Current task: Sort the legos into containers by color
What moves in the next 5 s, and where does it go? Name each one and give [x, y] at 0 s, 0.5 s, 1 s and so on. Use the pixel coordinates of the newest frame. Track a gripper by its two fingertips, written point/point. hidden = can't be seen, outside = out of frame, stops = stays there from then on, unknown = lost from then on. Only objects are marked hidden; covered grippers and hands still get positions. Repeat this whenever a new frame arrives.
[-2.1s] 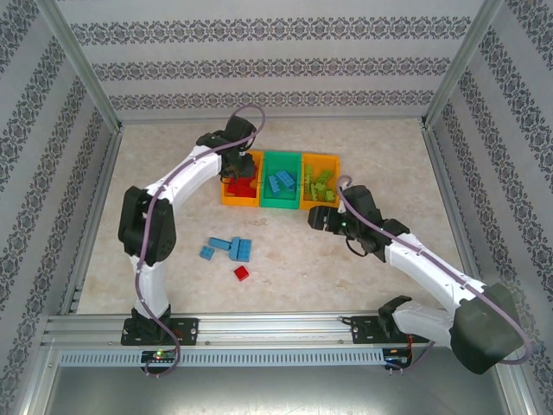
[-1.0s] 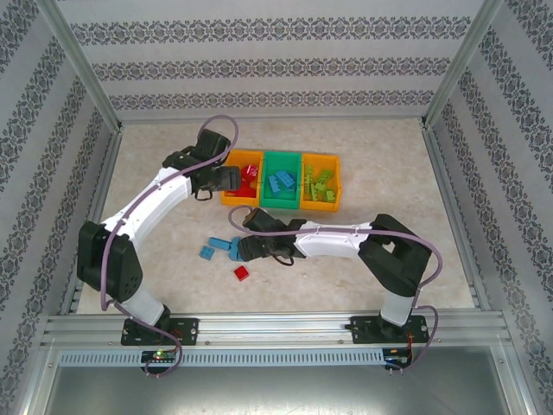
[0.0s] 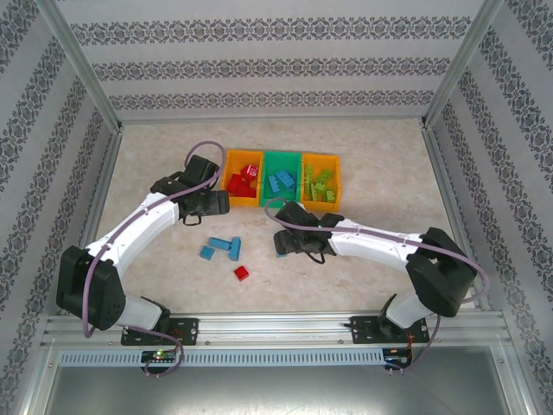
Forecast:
blue rectangular lego brick: [281, 246] hidden hidden hidden hidden [272, 178] stops
blue rectangular lego brick: [235, 248] [235, 248] [235, 248] [235, 248] [235, 248] hidden [240, 249] hidden hidden [289, 179] [289, 179]
robot's left gripper: [193, 207]/[221, 204] [192, 209]/[220, 207] [190, 213]/[218, 211] [206, 229]/[231, 230] [221, 249]/[244, 250] [222, 257]/[244, 257] [235, 251]/[244, 251] [253, 232]/[260, 232] [274, 177]/[281, 177] [275, 163]/[295, 164] [251, 167]/[281, 167]
robot's right gripper: [283, 243]/[302, 239] [275, 251]/[295, 246] [283, 240]/[292, 238] [283, 181]/[291, 181] [275, 173]/[290, 175] [274, 174]/[295, 177] [299, 178]/[321, 182] [326, 191]/[348, 197] [318, 229]/[340, 230] [304, 241]/[326, 237] [277, 256]/[298, 246]

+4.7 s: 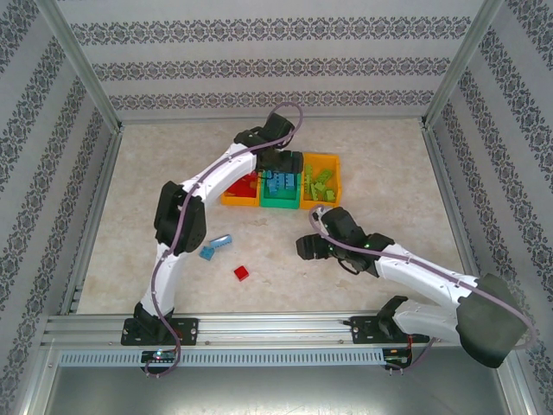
blue rectangular lego brick: [220, 241] [220, 241] [220, 241] [220, 241] [220, 241] [220, 241] [220, 241] [220, 241] [226, 242] [239, 243] [239, 245]
red square lego brick: [241, 273] hidden hidden hidden hidden hidden hidden hidden [236, 169] stops
robot's left gripper: [270, 166]/[295, 166] [231, 174]/[263, 174] [182, 200]/[214, 194] [174, 210]/[206, 203] [171, 220]/[203, 216] [182, 231]/[213, 228] [199, 242]/[230, 240] [207, 242]/[237, 240] [223, 239]/[253, 239] [224, 236]/[254, 238] [225, 240]/[255, 246]
robot's right gripper: [300, 245]/[322, 240] [249, 273]/[268, 257] [239, 285]/[254, 270] [240, 277]/[247, 270] [244, 210]/[252, 207] [240, 173]/[247, 175] [234, 167]/[249, 172] [237, 165]/[253, 171] [266, 159]/[283, 167] [302, 164]/[320, 173] [327, 172]/[345, 183]

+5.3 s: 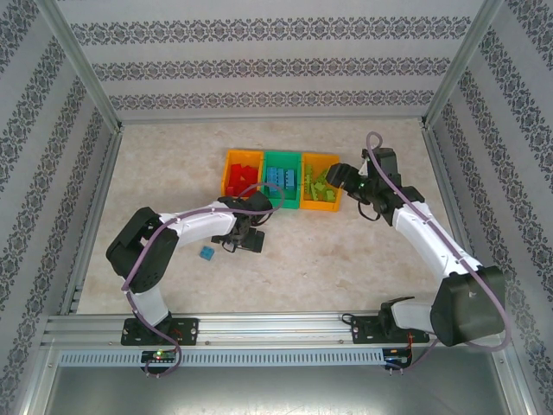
blue rectangular lego brick: [238, 245] hidden hidden hidden [282, 189] [276, 195] stops
robot's left gripper: [224, 239]/[252, 246] [233, 238]/[250, 244] [248, 221]/[266, 226] [271, 174]/[289, 177] [266, 172]/[294, 174] [241, 184]/[271, 187] [187, 245]/[219, 241] [191, 266]/[221, 258] [203, 267]/[227, 253] [202, 266]/[219, 249] [201, 267]/[214, 253]
robot's right gripper: [331, 175]/[350, 185] [341, 179]/[360, 191] [346, 200]/[366, 210] [342, 229]/[362, 236] [337, 235]/[358, 241] [336, 236]/[357, 241] [332, 234]/[354, 238] stops

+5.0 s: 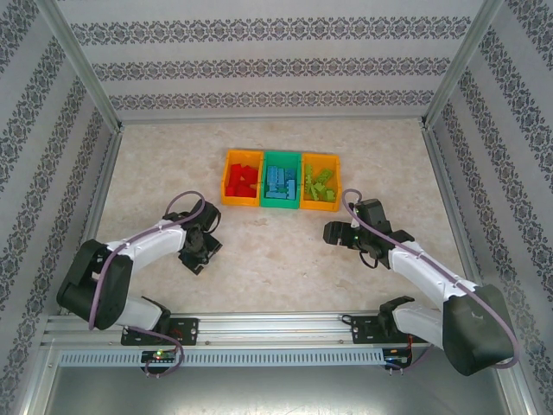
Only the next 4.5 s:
blue square lego brick: hidden [206, 252] hidden hidden hidden hidden hidden hidden [288, 173] [288, 173]
robot's left gripper: [201, 267]/[214, 253] [202, 265]/[211, 257] [208, 254]/[217, 248] [260, 205]/[269, 204] [278, 175]/[290, 174] [270, 166]/[296, 166] [258, 167]/[288, 168] [229, 170]/[260, 180] [171, 185]/[203, 190] [165, 196]/[195, 198]
robot's right gripper: [328, 232]/[351, 236] [330, 232]/[354, 236] [332, 230]/[355, 235] [334, 230]/[357, 235] [335, 230]/[357, 235] [335, 229]/[359, 235] [344, 212]/[373, 216] [361, 197]/[392, 199] [359, 191]/[389, 192] [358, 189]/[388, 190]

